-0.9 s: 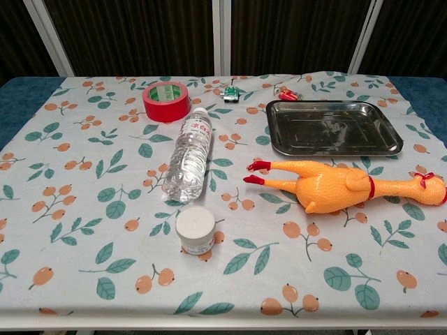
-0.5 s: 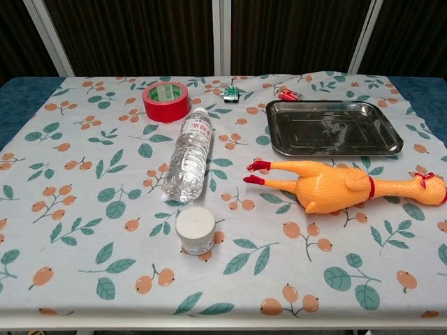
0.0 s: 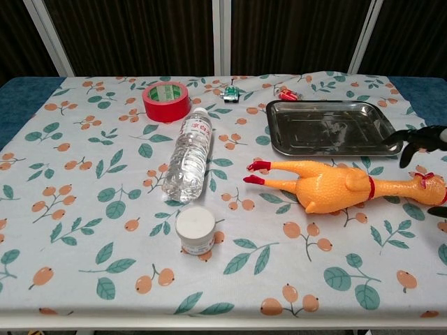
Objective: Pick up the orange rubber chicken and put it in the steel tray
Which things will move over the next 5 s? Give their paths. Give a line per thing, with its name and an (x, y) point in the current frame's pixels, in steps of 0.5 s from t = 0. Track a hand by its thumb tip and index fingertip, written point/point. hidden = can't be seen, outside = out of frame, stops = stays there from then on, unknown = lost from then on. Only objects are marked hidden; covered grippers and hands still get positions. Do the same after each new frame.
orange rubber chicken: (348, 187) (348, 187) (335, 170) (272, 80) (168, 40) (134, 44) (121, 47) (122, 50) (124, 57) (124, 59) (125, 63)
left robot hand: outside outside outside (45, 61)/(38, 6) (92, 80)/(79, 15) (99, 83)/(86, 22) (105, 81)/(92, 26) (107, 81)/(95, 28) (105, 92)/(102, 36) (111, 84)/(104, 38) (115, 72)/(100, 41)
right robot hand: (427, 211)/(382, 143) (381, 200)/(361, 172) (369, 168)/(356, 151) (301, 79)/(290, 57) (196, 43)/(192, 20) (158, 46)/(157, 23) (144, 49)/(145, 26) (147, 52)/(149, 28) (152, 54)/(154, 31) (153, 59)/(154, 34) (152, 61)/(153, 35)

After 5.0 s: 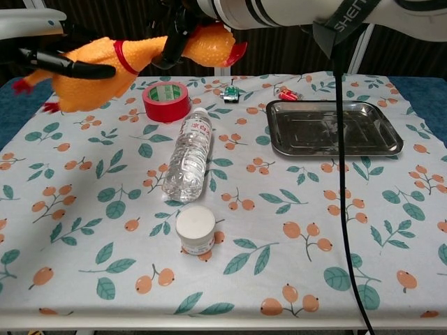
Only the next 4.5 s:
orange rubber chicken: (126, 63) (129, 57) (129, 57) (127, 55) (145, 47) (227, 40) (338, 77) (359, 111) (363, 125) (363, 125)
left robot hand: (115, 71)/(100, 41) (107, 81)/(99, 36) (103, 86)/(97, 38) (102, 83)/(94, 36) (93, 77)/(78, 25) (54, 73)/(36, 8) outside outside outside outside
right robot hand: (152, 61)/(153, 35) (156, 56)/(156, 32) (156, 57)/(157, 32) (159, 57)/(161, 32) (182, 51)/(183, 25) (260, 48)/(258, 22) (362, 82)/(365, 62) (388, 120)/(383, 98) (412, 131)/(392, 91) outside

